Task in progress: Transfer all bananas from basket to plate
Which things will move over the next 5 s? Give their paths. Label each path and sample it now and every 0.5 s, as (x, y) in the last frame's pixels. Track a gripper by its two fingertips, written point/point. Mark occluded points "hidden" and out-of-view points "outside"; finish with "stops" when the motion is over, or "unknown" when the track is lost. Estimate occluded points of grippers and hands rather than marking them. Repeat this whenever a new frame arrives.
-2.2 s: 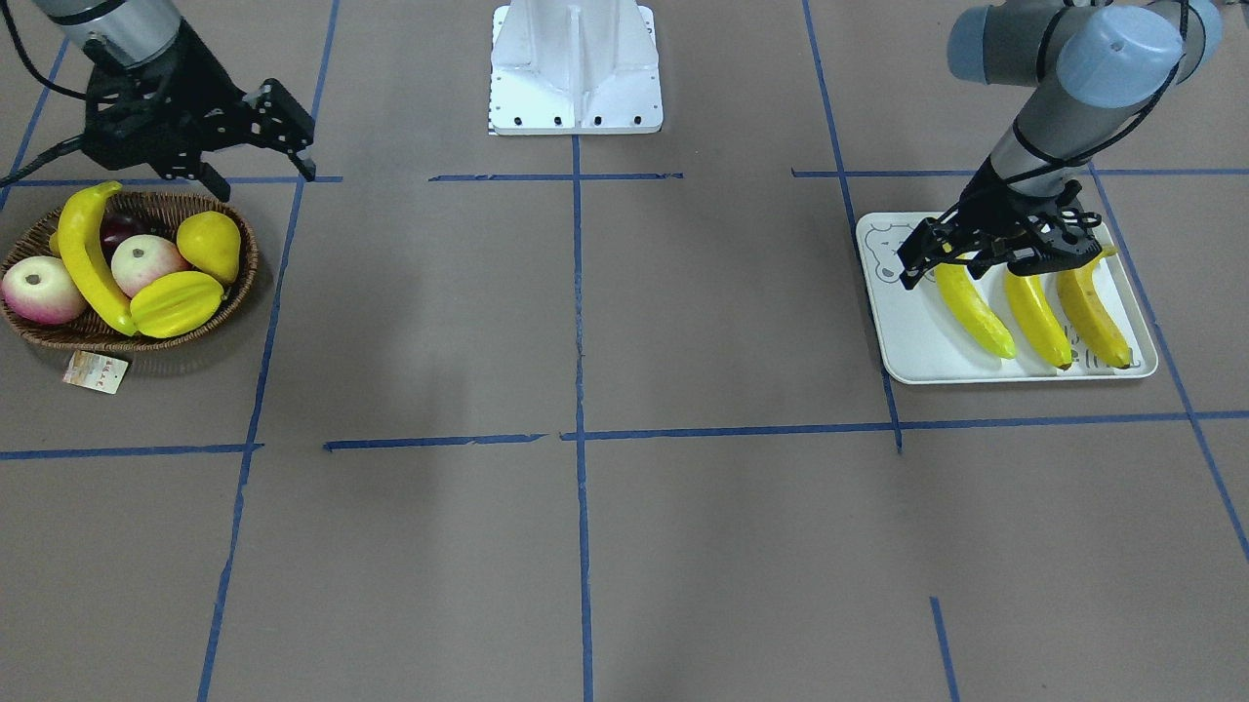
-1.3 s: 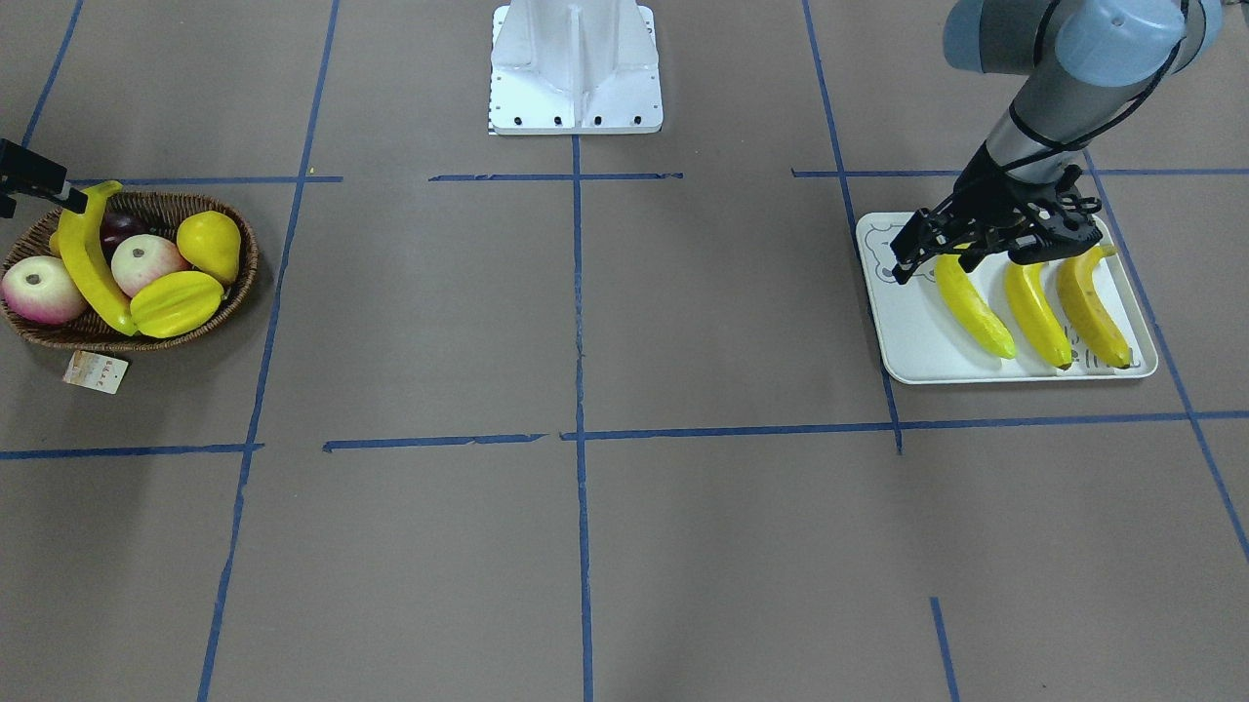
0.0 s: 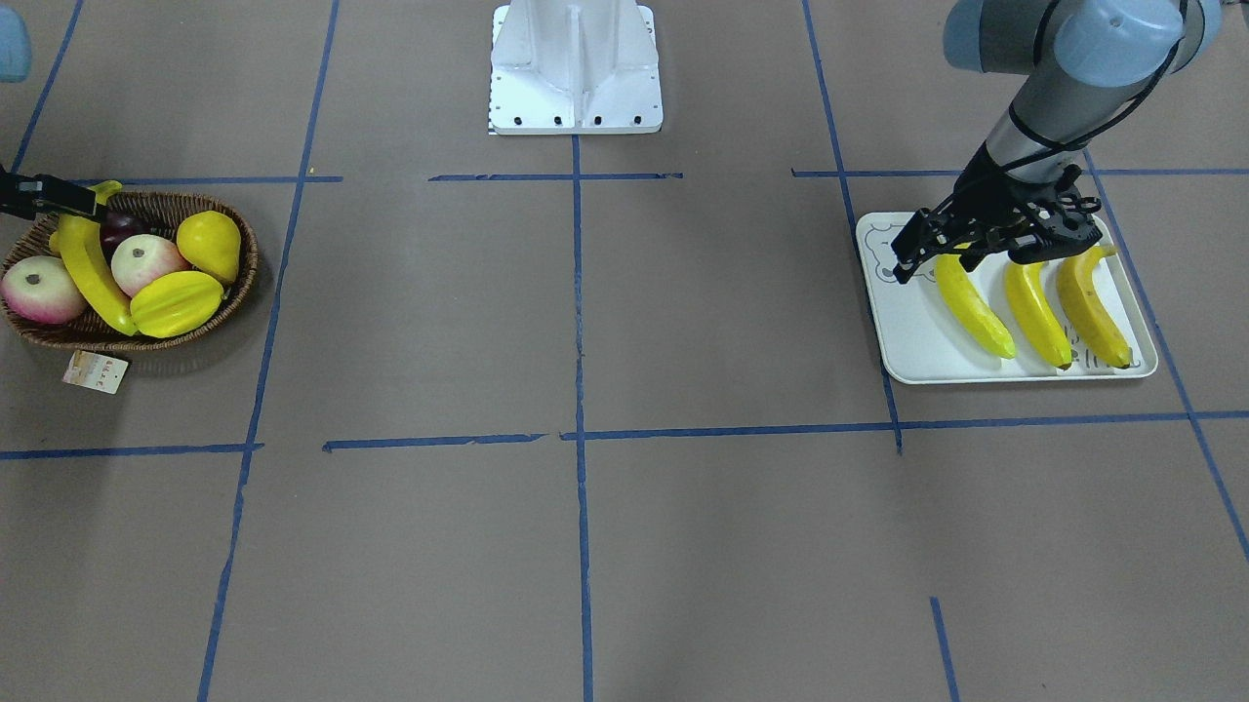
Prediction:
yellow banana: (88, 259) (88, 259) (81, 261) (59, 265) (82, 273) (191, 292) (302, 305) (438, 270) (512, 247) (558, 228) (568, 221)
robot's left gripper: (960, 268)/(899, 278) (963, 268)/(902, 278) (963, 268)/(902, 279) (963, 270)/(902, 281) (960, 273)/(900, 284) (938, 275)/(878, 285) (854, 271)/(797, 282) (755, 264)/(708, 273) (669, 255)/(629, 262) (623, 251)/(584, 257) (597, 247)/(555, 253)
robot's right gripper: (104, 215)/(39, 213) (100, 220)/(35, 214) (103, 221)/(46, 216) (93, 223)/(65, 221) (39, 224)/(8, 223) (91, 248)/(55, 251) (312, 260)/(275, 262) (454, 222)/(418, 220) (523, 200)/(488, 198) (557, 189)/(523, 188) (569, 181)/(535, 180)

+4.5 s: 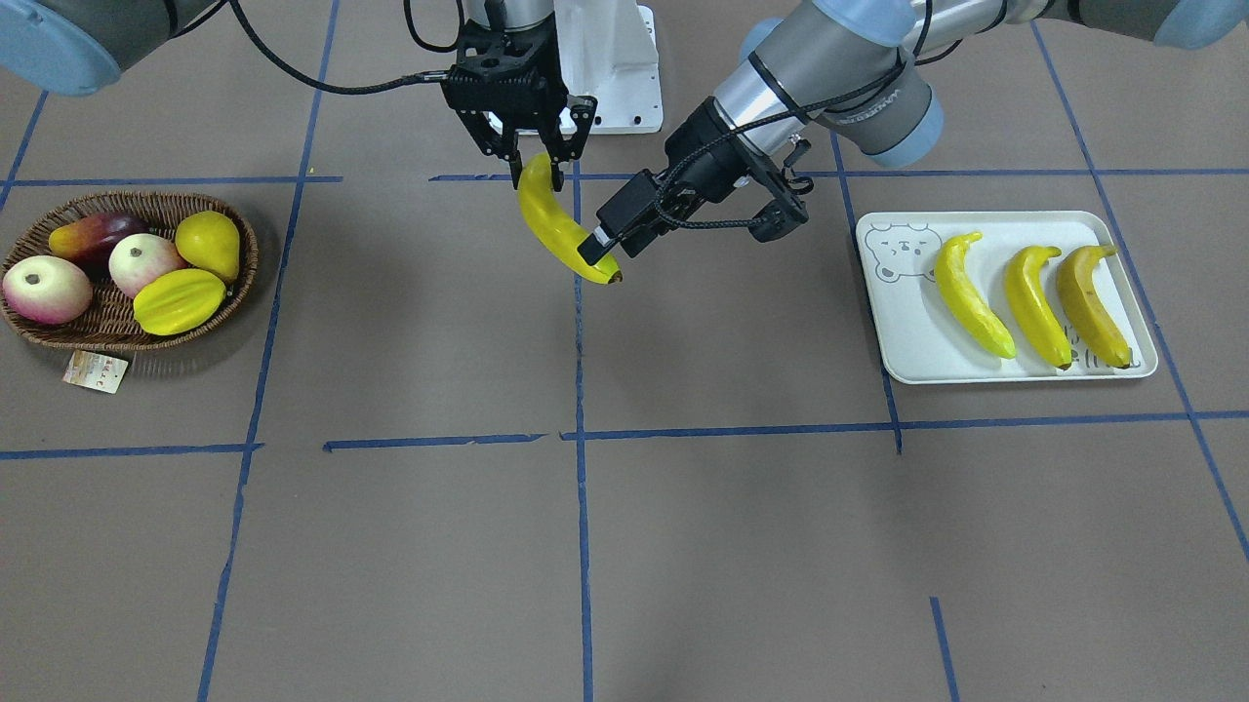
yellow banana: (558, 228) (568, 221) (574, 221) (578, 225) (591, 230) (735, 263) (879, 296) (924, 299) (944, 297) (938, 304) (932, 310)
robot's left gripper: (624, 251)/(585, 257) (597, 247)/(555, 254) (582, 248)/(555, 251) (577, 250)/(561, 252) (595, 262)/(579, 266) (729, 302)/(713, 309) (881, 330)/(862, 337) (962, 326)/(942, 332) (944, 320)/(925, 328) (936, 313)/(913, 322) (959, 299)/(905, 316)
robot's right gripper: (557, 189)/(523, 188) (569, 181)/(535, 180) (569, 180)/(535, 179) (590, 162)/(518, 162) (580, 131)/(499, 137) (517, 134)/(432, 144) (471, 157)/(384, 166) (463, 164)/(375, 173) (457, 168)/(369, 176) (454, 171)/(366, 178) (438, 179)/(349, 186)

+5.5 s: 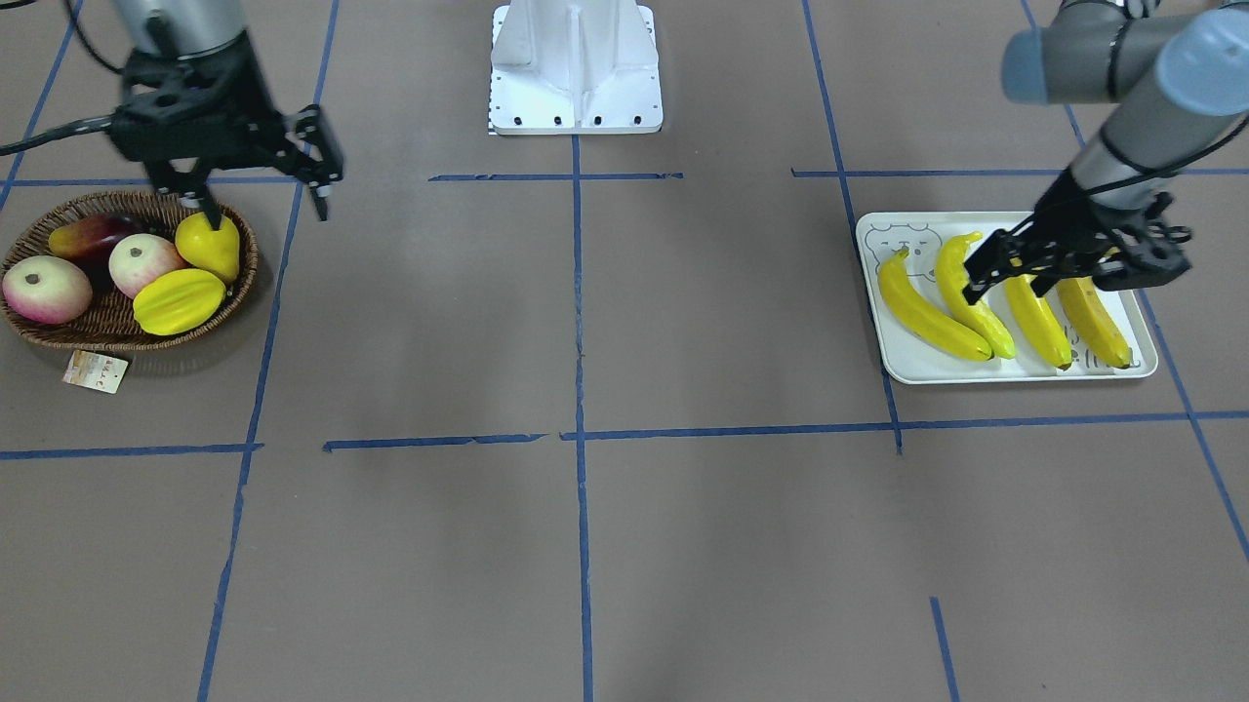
robot's left gripper: (1029, 293)/(967, 300) (1232, 282)/(1152, 278) outside outside outside outside outside outside outside outside outside
robot's right gripper: (318, 218)/(221, 227) (65, 275)/outside outside outside outside outside outside stops

